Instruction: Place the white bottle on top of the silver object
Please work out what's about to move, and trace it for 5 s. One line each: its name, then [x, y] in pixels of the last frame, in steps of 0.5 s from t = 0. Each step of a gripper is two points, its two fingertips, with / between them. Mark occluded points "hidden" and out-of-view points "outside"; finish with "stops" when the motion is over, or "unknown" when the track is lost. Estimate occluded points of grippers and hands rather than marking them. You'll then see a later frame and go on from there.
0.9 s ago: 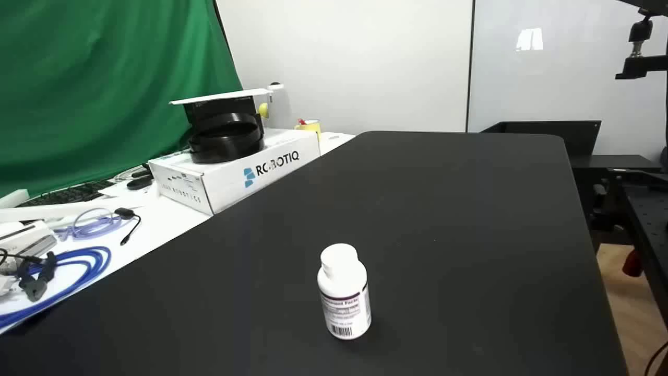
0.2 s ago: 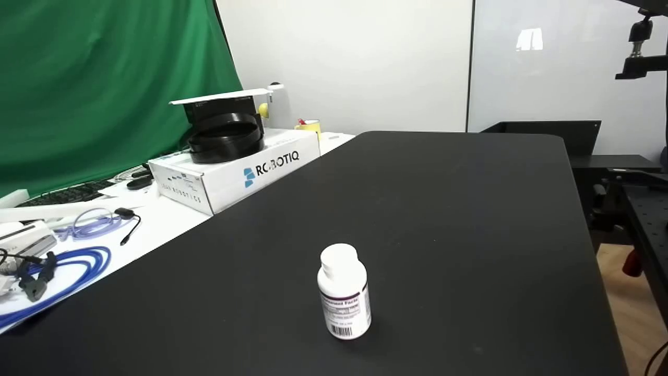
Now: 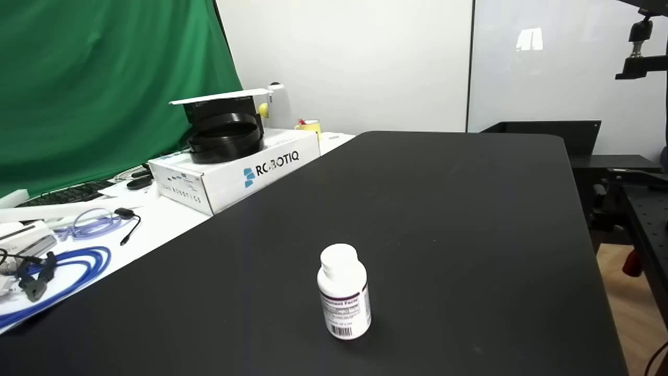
white pill bottle: [344, 292] [344, 292] [344, 292] [344, 292] [344, 292] [344, 292] [344, 292] [344, 292] [344, 292] [344, 290] [301, 277]
black two-finger gripper: outside [389, 35]/[399, 35] [367, 115]/[368, 102] [359, 149]/[357, 131] [341, 169]/[342, 147] [330, 205]/[333, 177] [327, 245]/[332, 210] [325, 284]/[331, 244] [329, 294]/[333, 257] [331, 284]/[334, 258] [284, 267]/[290, 244]

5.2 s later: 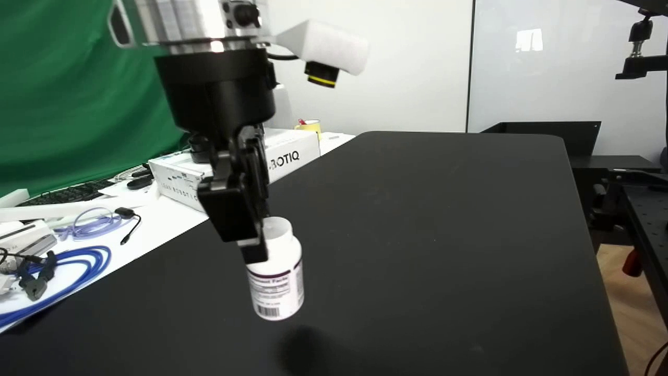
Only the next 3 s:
white pill bottle: [274, 269] [150, 271] hidden hidden hidden hidden hidden
black two-finger gripper: [256, 259]/[264, 235] [124, 260]/[144, 234] outside outside outside outside outside

